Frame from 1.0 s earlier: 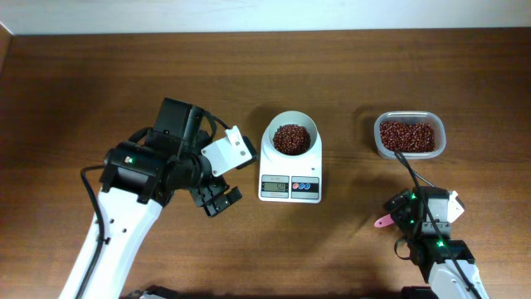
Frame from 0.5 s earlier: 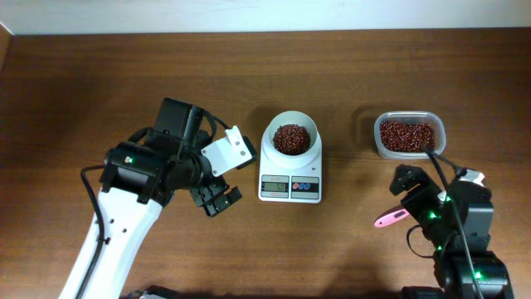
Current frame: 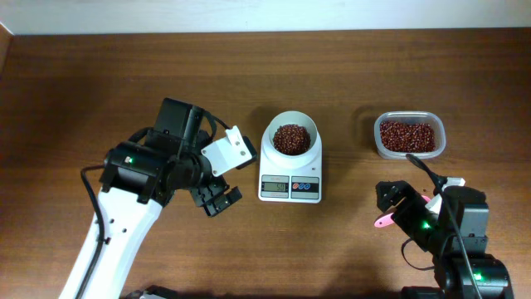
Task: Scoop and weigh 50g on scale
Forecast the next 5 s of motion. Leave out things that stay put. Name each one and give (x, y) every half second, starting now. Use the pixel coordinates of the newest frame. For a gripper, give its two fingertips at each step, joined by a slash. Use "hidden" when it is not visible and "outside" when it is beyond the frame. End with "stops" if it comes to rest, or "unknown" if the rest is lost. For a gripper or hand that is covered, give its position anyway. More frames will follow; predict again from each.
robot's left gripper: (218, 155)/(239, 196) (218, 155)/(239, 196) (218, 155)/(239, 196) (218, 155)/(239, 196) (218, 155)/(239, 196) (218, 155)/(239, 196) (218, 155)/(239, 196) (218, 155)/(239, 196) (218, 155)/(239, 196) (205, 191)/(226, 231) (192, 216)/(219, 252)
robot's right gripper: (379, 185)/(404, 209) (393, 191)/(418, 207) (408, 186)/(432, 199) (402, 174)/(447, 173) (387, 176)/(434, 172) (382, 182)/(429, 176) stops

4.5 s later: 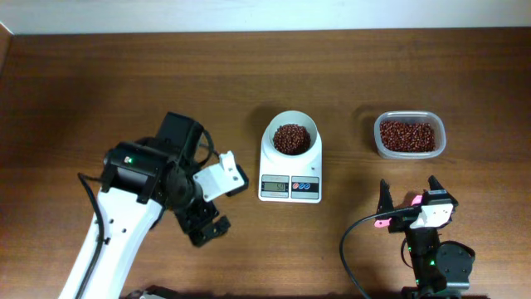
robot's left gripper: (205, 191)/(226, 231) (192, 216)/(219, 252) (152, 259)/outside (147, 262)/outside (128, 291)/outside (135, 297)/outside (174, 187)/(216, 216) (162, 175)/(208, 186) (166, 179)/(210, 188) stops

